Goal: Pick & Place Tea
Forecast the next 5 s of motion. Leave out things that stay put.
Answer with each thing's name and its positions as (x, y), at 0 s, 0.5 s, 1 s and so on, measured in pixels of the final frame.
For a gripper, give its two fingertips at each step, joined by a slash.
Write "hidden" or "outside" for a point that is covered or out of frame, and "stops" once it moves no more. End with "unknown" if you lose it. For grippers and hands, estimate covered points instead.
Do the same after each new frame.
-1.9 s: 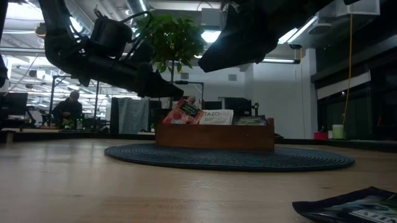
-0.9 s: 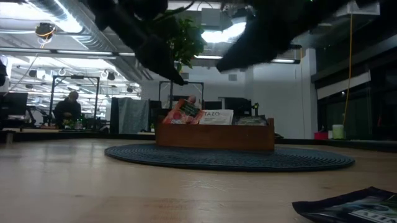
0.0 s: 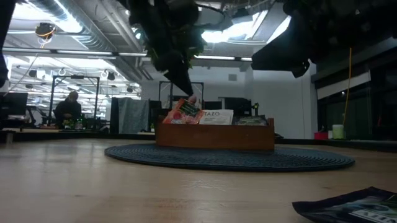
orange tea packet: (184, 117) (183, 119) (183, 118) (183, 117) (183, 117) (183, 118) (184, 117) (187, 111) (187, 114) (187, 108) (187, 111)
robot's left gripper: (192, 93)/(191, 94) (186, 103)/(185, 103) (187, 101)/(186, 102) (186, 97)/(184, 97) (182, 102)/(180, 103) (182, 102)/(181, 103) (181, 103)/(181, 103) (184, 93)/(184, 93) (187, 97)/(187, 97) (183, 90)/(183, 90) (181, 96)/(181, 96)

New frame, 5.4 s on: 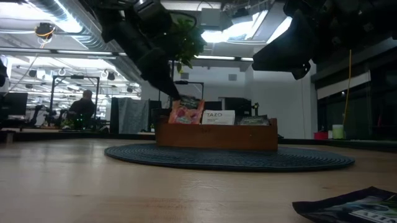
black tea packet: (365, 210) (365, 210) (365, 210) (365, 210) (365, 210) (365, 210) (365, 210) (365, 210) (365, 210) (360, 207) (350, 200)
robot's left gripper: (180, 98)/(180, 98) (180, 98)/(180, 98) (174, 79)/(174, 77) (172, 47)/(172, 47) (181, 24)/(180, 24) (224, 39)/(224, 39) (302, 61)/(302, 61) (319, 113)/(319, 113) (337, 163)/(337, 163) (308, 216)/(308, 216) (281, 221)/(281, 221)
robot's right gripper: (254, 59)/(253, 65) (253, 55)/(252, 63) (253, 55)/(252, 63) (263, 44)/(260, 53) (298, 21)/(298, 22) outside outside outside outside outside outside

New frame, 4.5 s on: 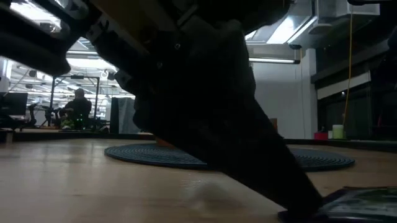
black tea packet: (360, 207) (350, 200) (354, 199) (354, 199) (355, 199) (355, 199) (355, 199) (359, 200) (349, 185) (329, 125) (297, 71)
robot's left gripper: (308, 216)/(308, 216) (281, 221)/(281, 221) (282, 221)/(282, 221) outside outside outside outside outside (236, 124)/(231, 122) (154, 43)/(153, 43) (150, 45)/(150, 45)
robot's right gripper: outside outside outside outside outside outside outside outside outside (354, 87)/(354, 88) (313, 43)/(313, 43)

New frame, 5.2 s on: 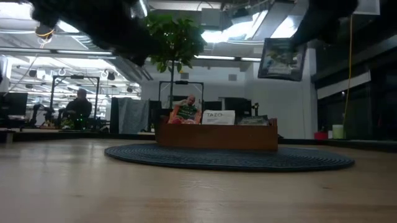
black tea packet: (282, 59) (266, 80) (254, 98) (254, 107) (255, 117) stops
robot's left gripper: (161, 52)/(161, 52) (169, 63)/(169, 63) stops
robot's right gripper: (295, 42)/(295, 42) (269, 54)/(269, 54) (260, 87)/(260, 87) (261, 92)/(261, 92) (260, 104)/(260, 104) (262, 104)/(262, 105) (262, 104)/(262, 105) (260, 103)/(259, 103) (260, 102)/(260, 102) (261, 101)/(261, 101) (262, 108)/(263, 108)

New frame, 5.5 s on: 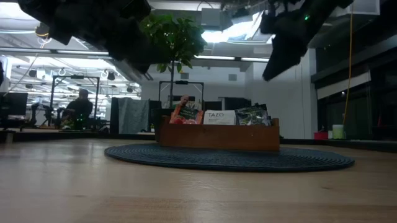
robot's left gripper: (171, 60)/(171, 60) (153, 42)/(153, 42) (125, 49)/(125, 49) (112, 42)/(112, 42) (114, 50)/(114, 50) stops
robot's right gripper: (265, 77)/(266, 80) (277, 66)/(277, 66) (288, 62)/(288, 62) (299, 66)/(299, 66) (309, 64)/(309, 64) (309, 60)/(309, 60) (306, 61)/(306, 61) stops

